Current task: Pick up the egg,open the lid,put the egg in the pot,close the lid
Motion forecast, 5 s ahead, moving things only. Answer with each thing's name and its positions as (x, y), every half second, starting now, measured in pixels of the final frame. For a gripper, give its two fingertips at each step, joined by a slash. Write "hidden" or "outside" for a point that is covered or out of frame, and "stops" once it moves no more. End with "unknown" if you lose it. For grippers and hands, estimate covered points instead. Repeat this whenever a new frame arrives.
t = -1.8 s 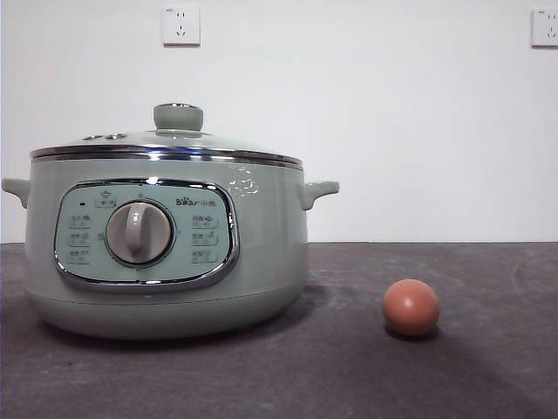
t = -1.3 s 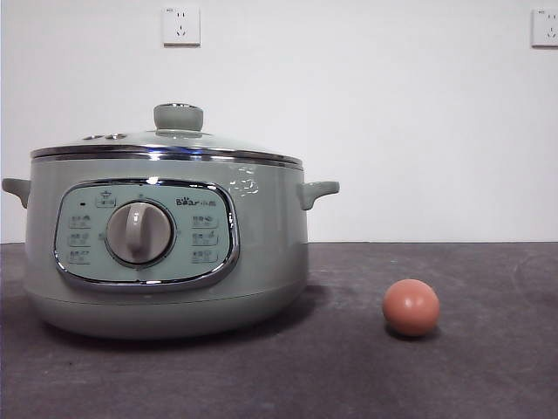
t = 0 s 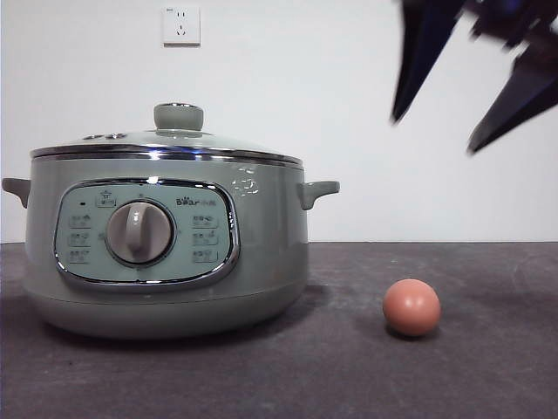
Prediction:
brown egg: (411, 307) (411, 307) (418, 291) (462, 196) (516, 82) (497, 72) (376, 41) (228, 86) hidden hidden hidden
glass pot lid: (167, 141) (167, 141) (167, 141) (167, 141) (167, 141) (164, 121) (150, 34) hidden hidden hidden hidden
left gripper: outside outside outside outside (171, 123)/(214, 111) (171, 127)/(209, 122) outside outside outside outside outside
right gripper: (393, 121)/(469, 152) (367, 275)/(450, 294) (380, 294)/(448, 306) (425, 201)/(492, 211) (477, 86)/(547, 96) (459, 74)/(524, 88) (345, 34)/(389, 64) (191, 112)/(235, 130) (149, 222)/(197, 232) (157, 213)/(210, 221) (199, 119)/(249, 120)

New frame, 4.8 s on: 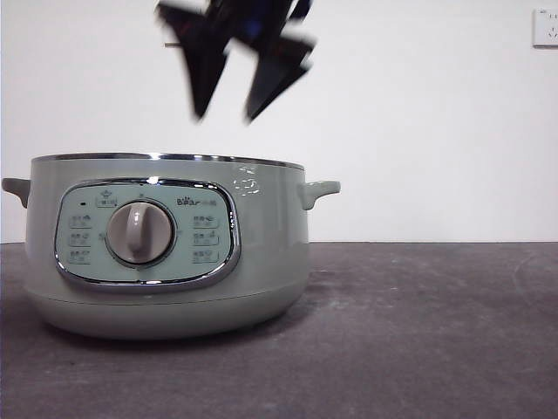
glass pot lid: hidden (123, 6) (156, 33) (176, 84) (167, 134) stops
left gripper: outside outside outside (174, 47)/(220, 51) (170, 120)/(209, 116) (170, 125)/(209, 120) (172, 126)/(212, 121) (171, 126)/(211, 122) (150, 125)/(209, 127) outside outside

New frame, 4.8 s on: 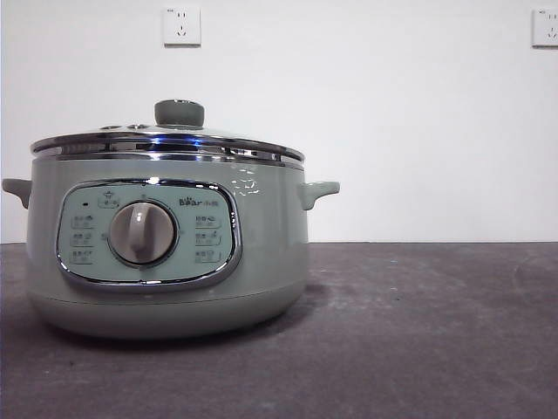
right gripper: outside outside outside (519, 2)/(525, 5) (520, 2)/(526, 5) (521, 2)/(526, 4) (521, 2)/(526, 4) (521, 2)/(526, 4) (521, 2)/(526, 4) (521, 2)/(526, 4) (535, 2)/(540, 5)

